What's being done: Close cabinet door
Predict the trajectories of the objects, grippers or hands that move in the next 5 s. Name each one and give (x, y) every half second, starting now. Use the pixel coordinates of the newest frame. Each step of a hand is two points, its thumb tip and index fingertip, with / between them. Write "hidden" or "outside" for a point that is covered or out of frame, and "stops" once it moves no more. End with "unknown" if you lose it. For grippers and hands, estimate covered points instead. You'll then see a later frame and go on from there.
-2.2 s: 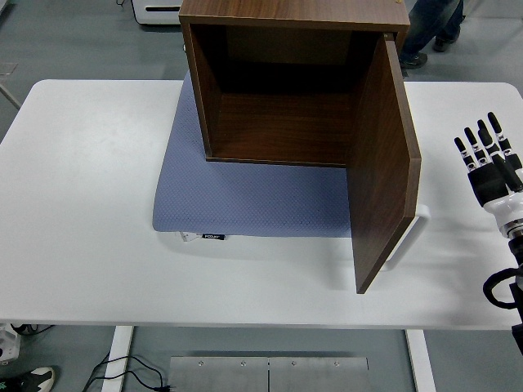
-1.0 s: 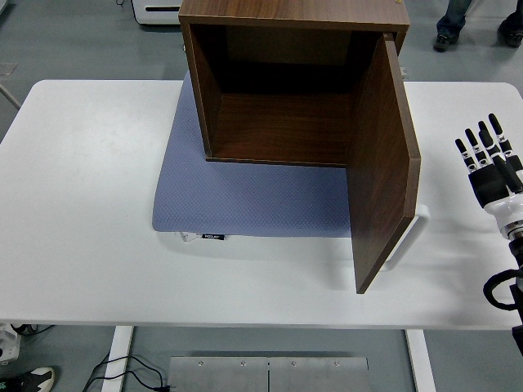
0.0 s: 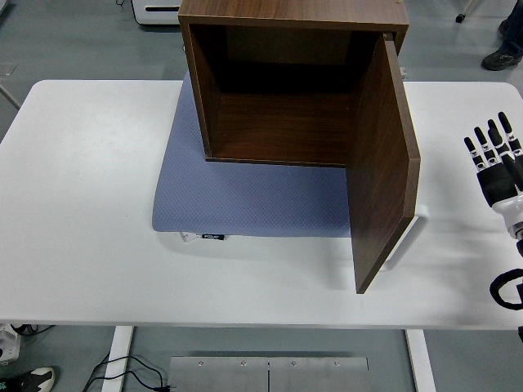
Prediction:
wooden cabinet door with white handle: (381, 163) (381, 163) (381, 163) (381, 163) (381, 163) (381, 163) (381, 163) (376, 162) (363, 160) (331, 152) (306, 137)
black and white robot hand: (491, 130)/(501, 114) (512, 146)/(516, 129) (521, 173)/(521, 151) (521, 202)/(521, 168) (506, 230)/(504, 183) (467, 248)/(462, 196) (436, 251)/(429, 197) (409, 245)/(405, 190) (384, 235)/(380, 179) (357, 225)/(347, 169) (326, 216)/(315, 161)

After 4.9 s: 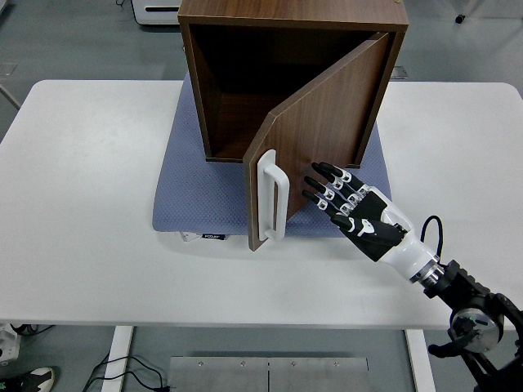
wooden cabinet door with white handle: (309, 140) (296, 126) (291, 114) (290, 105) (289, 99) (290, 94) stops
black and white robot hand: (332, 218)/(320, 163) (305, 208)/(293, 154) (279, 190)/(267, 138) (275, 168)/(265, 119) (278, 145)/(269, 100) (283, 128)/(278, 86) (286, 124)/(284, 85) (291, 132)/(287, 90) (303, 152)/(294, 106) (358, 160)/(353, 115) (419, 160)/(418, 117)

